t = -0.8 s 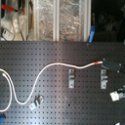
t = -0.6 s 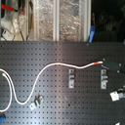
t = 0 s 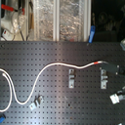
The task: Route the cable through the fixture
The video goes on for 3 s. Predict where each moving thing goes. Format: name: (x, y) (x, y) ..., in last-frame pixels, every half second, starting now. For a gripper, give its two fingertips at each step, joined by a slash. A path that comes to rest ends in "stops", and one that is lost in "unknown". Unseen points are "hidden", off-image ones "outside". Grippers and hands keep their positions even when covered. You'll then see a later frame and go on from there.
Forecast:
white cable with red band: (37, 79) (37, 78) (37, 78) (36, 78) (35, 78) (34, 77) (34, 77)
robot's right gripper: (123, 37)/outside (117, 39)/(117, 37) (103, 42)/(103, 41) (100, 41)/(100, 40) (94, 42)/(95, 41) (92, 41)/(92, 39) (89, 42)/(89, 41)

